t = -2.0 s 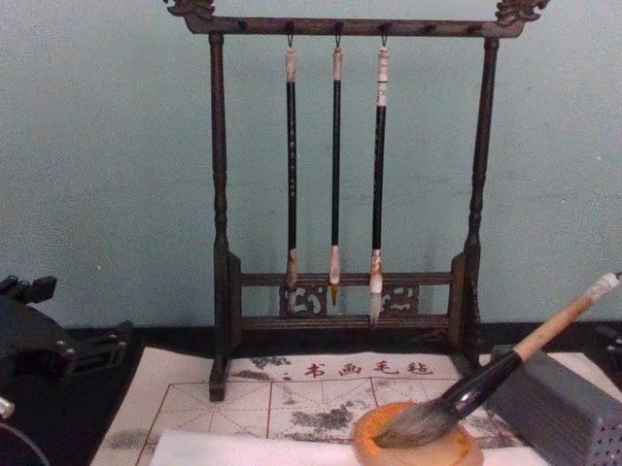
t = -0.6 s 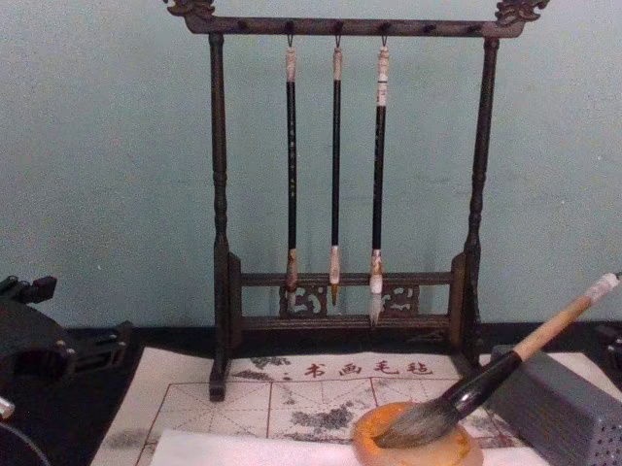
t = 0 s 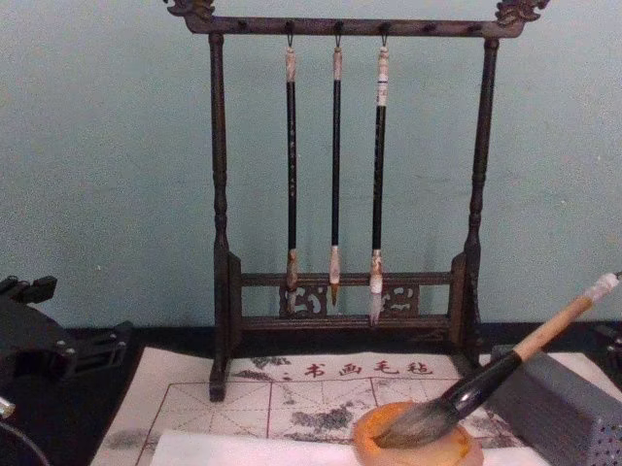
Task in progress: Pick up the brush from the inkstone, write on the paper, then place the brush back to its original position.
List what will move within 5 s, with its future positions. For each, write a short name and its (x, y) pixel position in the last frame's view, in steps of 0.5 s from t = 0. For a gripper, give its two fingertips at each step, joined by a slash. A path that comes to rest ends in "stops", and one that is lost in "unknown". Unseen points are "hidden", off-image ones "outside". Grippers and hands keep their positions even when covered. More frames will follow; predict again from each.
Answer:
robot's right gripper: (604, 331)/outside (604, 331)/outside (601, 328)/outside (589, 315)/outside (578, 284)/outside (548, 280)/(599, 331) (538, 278)/(586, 334) (541, 278)/(589, 334) (544, 282)/(586, 330) (554, 294)/(575, 319) (561, 301)/(572, 313)

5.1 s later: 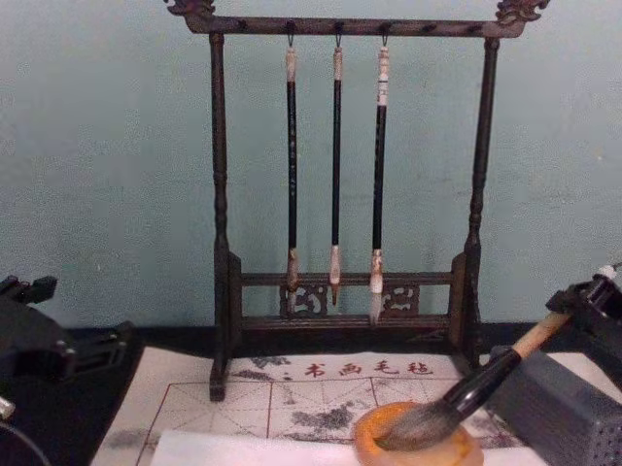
large calligraphy brush with wooden handle: (496, 361) (496, 361) (492, 331) (468, 315) (444, 299) (420, 283) (385, 285) (350, 287) (327, 295) (310, 308) (308, 322)
robot's right gripper: (561, 301)/(572, 313) (561, 301)/(572, 313) (551, 255)/(561, 266) (539, 197)/(549, 207) (498, 170)/(508, 177) (442, 175)/(453, 177) (389, 181)/(402, 179) (353, 185)/(368, 182) (329, 198)/(344, 193) (311, 208)/(327, 203) (306, 223)/(322, 218)

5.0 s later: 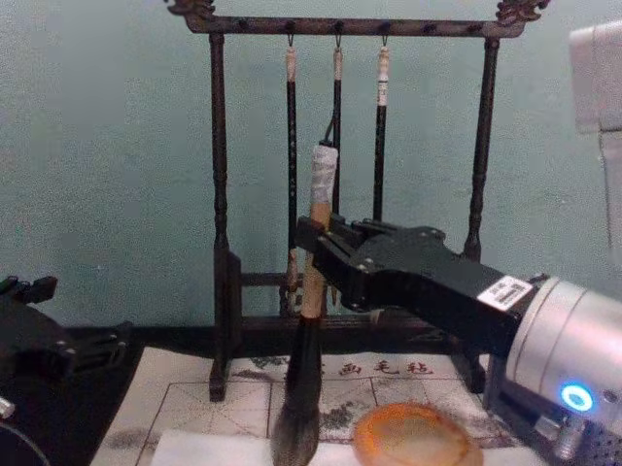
large calligraphy brush with wooden handle: (308, 322) (307, 337) (328, 342) (351, 349) (371, 356) (392, 362) (410, 363) (425, 311) (450, 272) (481, 263) (502, 275)
robot's right gripper: (306, 223)/(322, 218) (305, 240)/(321, 234) (329, 245)/(345, 238) (354, 253)/(369, 245) (375, 258)/(390, 249) (394, 266)/(409, 257) (415, 268)/(429, 257) (427, 224)/(442, 214) (475, 128)/(489, 128) (534, 130)/(546, 137) (552, 193)/(562, 204)

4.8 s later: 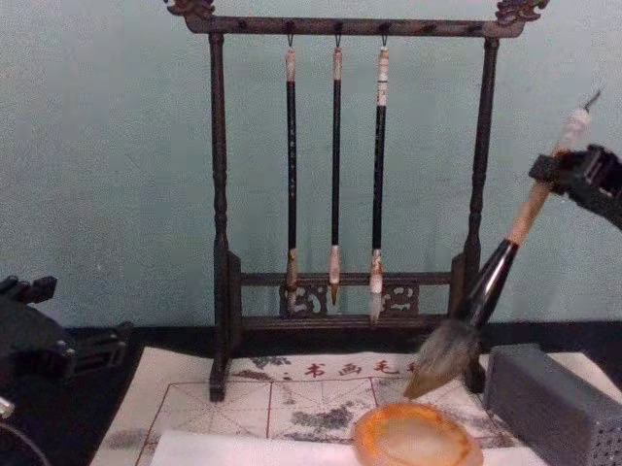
large calligraphy brush with wooden handle: (501, 257) (504, 302) (495, 319) (488, 328) (487, 335) (488, 339) (489, 340) (491, 343) (493, 348) (495, 353) (496, 356)
robot's right gripper: (542, 164)/(553, 174) (559, 226)/(570, 238) (552, 249)/(562, 261) (547, 258)/(558, 269) (546, 268)/(556, 280) (549, 276)/(560, 288) (548, 275)/(559, 287) (544, 271)/(561, 290) (532, 258)/(571, 302) (527, 252)/(578, 309) (531, 260)/(582, 316)

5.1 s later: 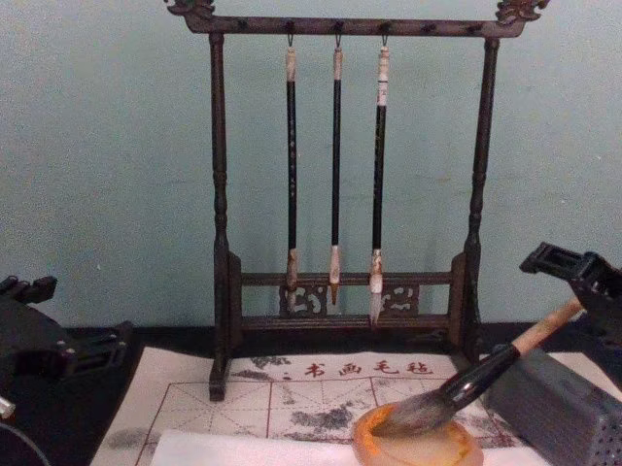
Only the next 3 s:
robot's right gripper: (534, 263)/(586, 319) (556, 277)/(610, 335) (568, 270)/outside (558, 318)/outside (553, 346)/outside stops

